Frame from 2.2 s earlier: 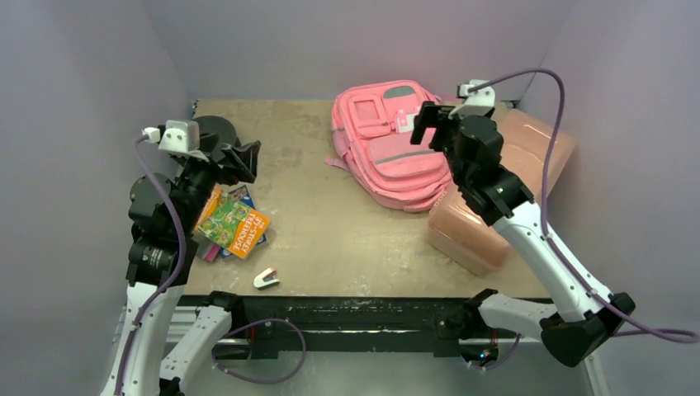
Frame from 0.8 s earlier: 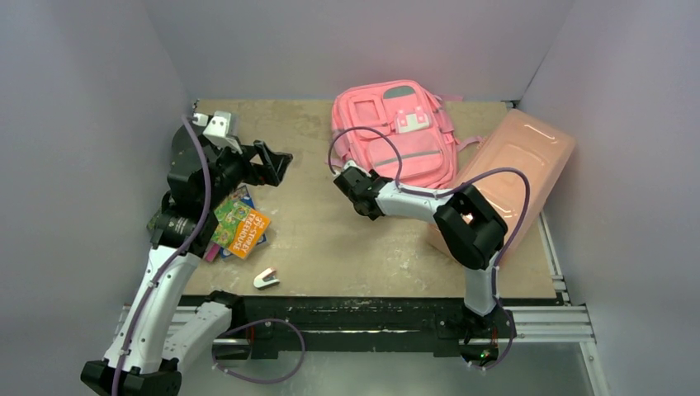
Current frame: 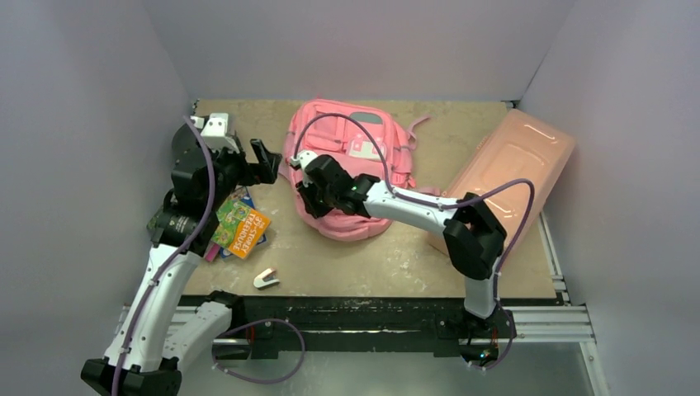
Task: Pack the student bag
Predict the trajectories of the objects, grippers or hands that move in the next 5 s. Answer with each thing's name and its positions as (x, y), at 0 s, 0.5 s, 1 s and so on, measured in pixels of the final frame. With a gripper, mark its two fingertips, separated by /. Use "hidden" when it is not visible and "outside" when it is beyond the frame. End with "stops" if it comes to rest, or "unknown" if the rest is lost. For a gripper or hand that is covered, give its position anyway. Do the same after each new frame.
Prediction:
pink backpack: (349, 168) (358, 164) (359, 164) (363, 161) (362, 161) (365, 154) (368, 146) (369, 145) (366, 145) (360, 145) (350, 145)
robot's left gripper: (246, 153)/(279, 155) (282, 165)/(307, 164) (313, 189)/(333, 185) (327, 189)/(328, 188) (300, 163)/(300, 163) (293, 165)/(312, 160) (292, 166)/(318, 157) (302, 175)/(326, 164) (314, 189)/(333, 173) (324, 198)/(334, 182) (312, 187)/(312, 187)
robot's right gripper: (306, 209)/(312, 205) (337, 186)/(359, 174) (371, 180)/(395, 172) (371, 183)/(396, 175) (364, 192)/(386, 182) (347, 199)/(364, 183) (352, 175)/(352, 175) (358, 196)/(372, 185) (361, 203)/(362, 202) (332, 195)/(332, 195) (320, 187)/(335, 176)

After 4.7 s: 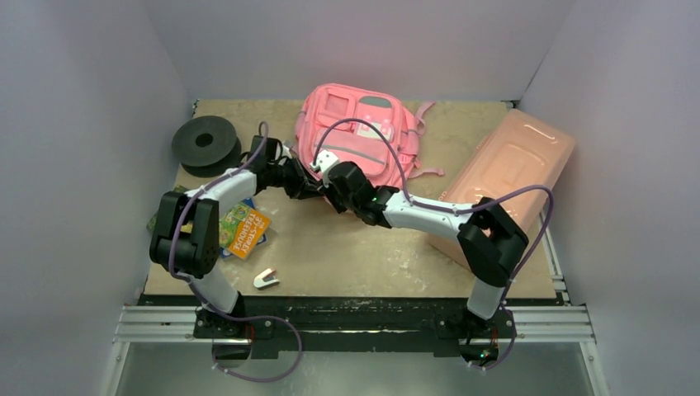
pink backpack: (358, 144) (344, 145) (337, 145) stops
robot's left gripper: (325, 192)/(327, 190) (303, 180)/(303, 180) (287, 174)/(287, 174) (287, 174)/(287, 174) (287, 174)/(287, 174) (289, 172)/(289, 172) stops
robot's right gripper: (329, 196)/(330, 195) (359, 160)/(376, 153) (383, 184)/(395, 180) (384, 173)/(393, 170) (387, 174)/(395, 171) (386, 175)/(394, 171) (382, 176)/(389, 171) (384, 178)/(390, 172) (384, 180)/(391, 173) (385, 177)/(385, 176) (386, 177)/(386, 177)

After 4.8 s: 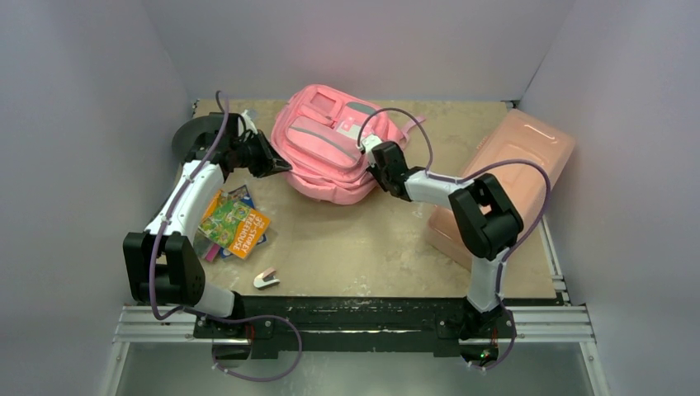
pink backpack: (334, 144) (334, 144) (330, 143) (326, 142) (326, 142) (326, 142) (326, 141) (326, 141) (327, 142) (331, 149) (337, 161)
robot's left gripper: (291, 167)/(291, 167) (290, 167)/(290, 167) (286, 161)/(286, 161) (278, 158)/(278, 158) (279, 158)/(279, 158) (279, 157)/(279, 157) (279, 156)/(279, 156) (280, 155)/(280, 155) (279, 156)/(279, 156) (281, 166)/(281, 166) (286, 189)/(287, 188)
robot's right gripper: (386, 176)/(386, 176) (366, 183)/(366, 183) (379, 169)/(389, 166) (380, 177)/(388, 173) (379, 184)/(387, 179) (376, 181)/(384, 176) (375, 180)/(382, 177) (378, 178)/(380, 177) (374, 178)/(376, 177) (328, 192)/(330, 192) (335, 198)/(335, 198)

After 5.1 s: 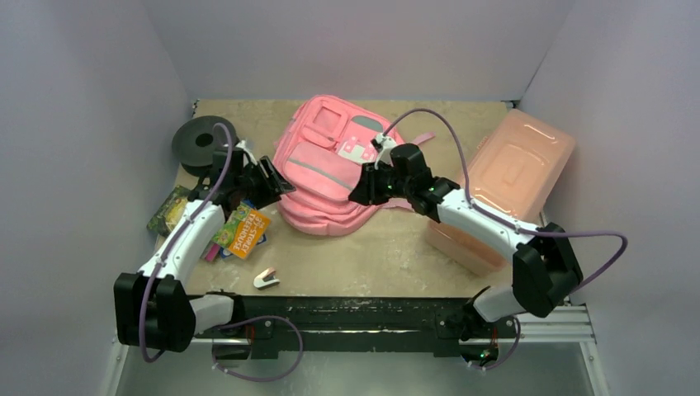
robot's left gripper: (281, 197)/(293, 189) (279, 221)/(300, 212) (277, 243)/(297, 235) (276, 252)/(296, 243) (276, 252)/(296, 243) (283, 245)/(300, 239) (305, 217)/(330, 217) (300, 217)/(317, 198) (309, 205)/(309, 205) stops
robot's right gripper: (348, 198)/(354, 196) (346, 228)/(356, 217) (346, 221)/(356, 207) (332, 224)/(340, 208) (327, 221)/(331, 212) (330, 209)/(330, 209) (330, 203)/(330, 203) (331, 200)/(331, 200) (325, 207)/(325, 207) (331, 210)/(338, 195) (330, 202)/(330, 202)

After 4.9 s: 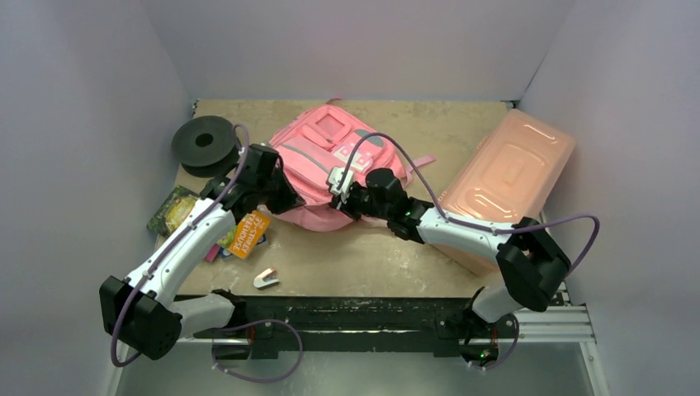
pink backpack: (336, 167) (340, 163) (347, 167) (352, 171) (353, 171) (359, 171) (367, 173) (375, 167) stops
robot's left gripper: (304, 203)/(304, 203) (300, 211)/(320, 210) (328, 216)/(339, 214) (330, 211)/(337, 210) (334, 208)/(340, 206) (333, 204)/(333, 204) (319, 206)/(319, 206) (309, 218)/(322, 216) (323, 214)/(343, 214) (334, 209)/(348, 210) (339, 207)/(340, 207)
robot's right gripper: (330, 202)/(331, 200) (333, 188)/(333, 188) (333, 192)/(333, 192) (332, 190)/(332, 190) (334, 191)/(334, 191) (334, 191)/(334, 191) (341, 198)/(341, 198) (355, 196)/(355, 196) stops

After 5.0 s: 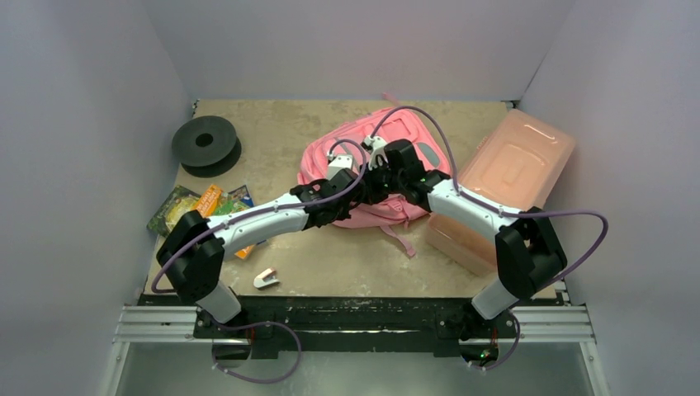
pink backpack: (375, 170) (375, 168) (357, 165) (354, 172) (354, 174) (360, 174) (362, 179) (362, 183) (361, 184) (364, 183) (365, 189)
robot's left gripper: (339, 207)/(339, 207) (325, 207)/(325, 207) (335, 222)/(335, 222) (338, 230)/(338, 230) (338, 232)/(338, 232) (313, 224)/(314, 224) (323, 229)/(323, 229) (327, 236)/(327, 236) (324, 238)/(324, 238) (313, 226)/(313, 226) (308, 212)/(308, 212)
robot's right gripper: (353, 198)/(353, 198) (357, 194)/(357, 194) (353, 207)/(366, 187) (348, 216)/(356, 200) (345, 229)/(353, 212) (360, 215)/(360, 215) (351, 226)/(364, 206) (331, 230)/(342, 209) (332, 234)/(342, 214) (348, 221)/(348, 221) (357, 220)/(364, 207)

